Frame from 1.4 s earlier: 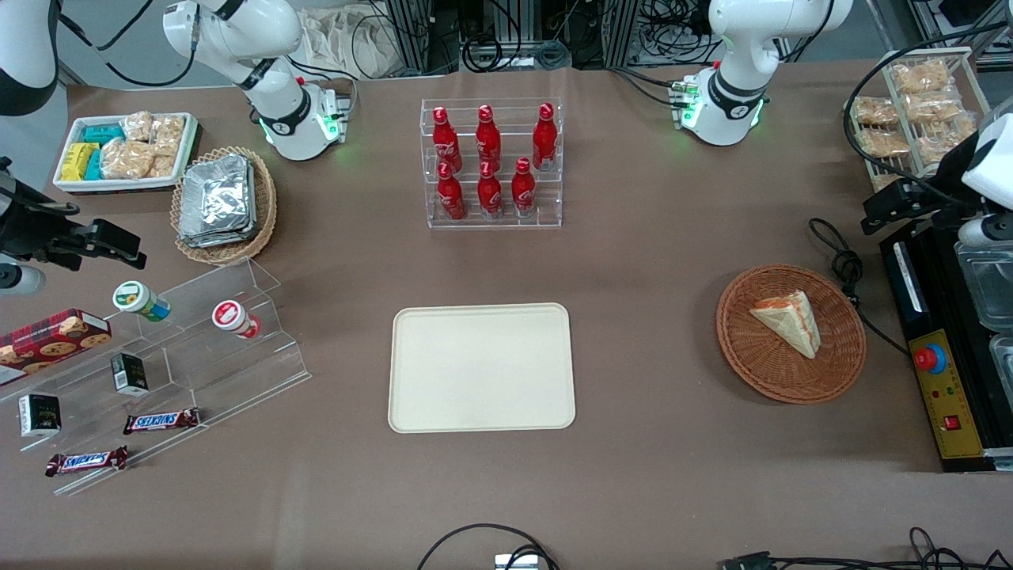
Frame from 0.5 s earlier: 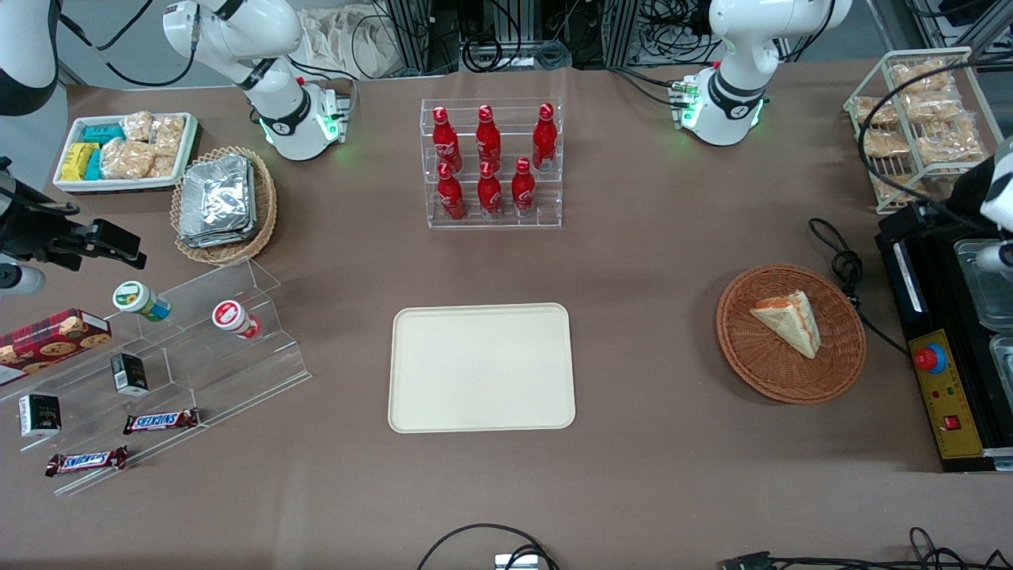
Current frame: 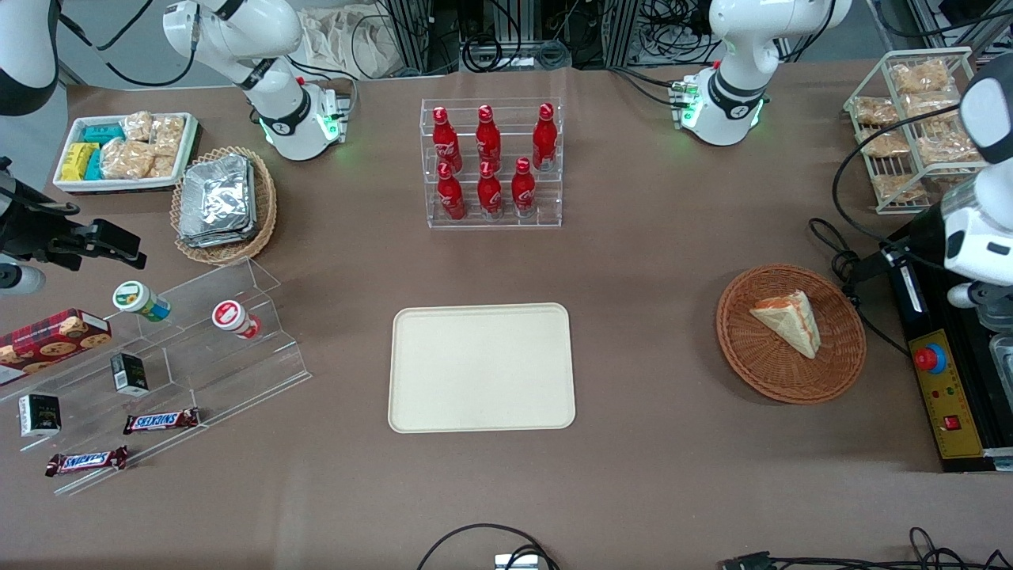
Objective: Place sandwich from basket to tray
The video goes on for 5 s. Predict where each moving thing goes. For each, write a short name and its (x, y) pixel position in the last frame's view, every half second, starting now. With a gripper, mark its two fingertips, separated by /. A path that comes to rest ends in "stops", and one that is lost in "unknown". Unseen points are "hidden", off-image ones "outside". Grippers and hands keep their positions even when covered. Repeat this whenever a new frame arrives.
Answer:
triangular wrapped sandwich: (790, 321) (790, 321) (790, 321) (790, 321) (790, 322) (791, 323) (796, 325) (800, 327) (798, 327) (772, 322) (747, 317)
gripper: (855, 276)/(903, 254) (821, 300)/(856, 273) (811, 314)/(841, 285) (798, 325)/(825, 296) (789, 329)/(814, 300) (780, 332)/(804, 305) (781, 329)/(796, 312) (790, 322)/(799, 317) (798, 315)/(806, 314) (792, 304)/(802, 305) (752, 292)/(763, 293)

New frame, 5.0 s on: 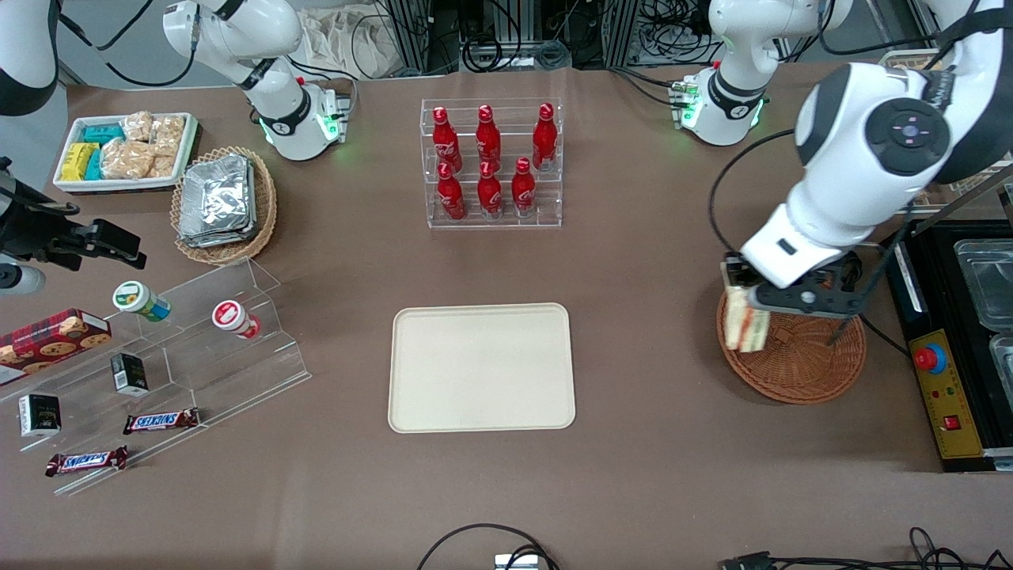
triangular wrapped sandwich: (745, 317) (678, 331) (611, 345) (547, 358) (543, 359) stops
gripper: (747, 292)/(757, 293) (664, 314)/(675, 315) (588, 325)/(597, 326) (549, 335)/(557, 336) (539, 350)/(547, 350) (535, 348)/(544, 349) (529, 348)/(548, 349) (514, 352)/(557, 350) (538, 365)/(585, 355) (616, 373)/(668, 352) (714, 374)/(770, 347)

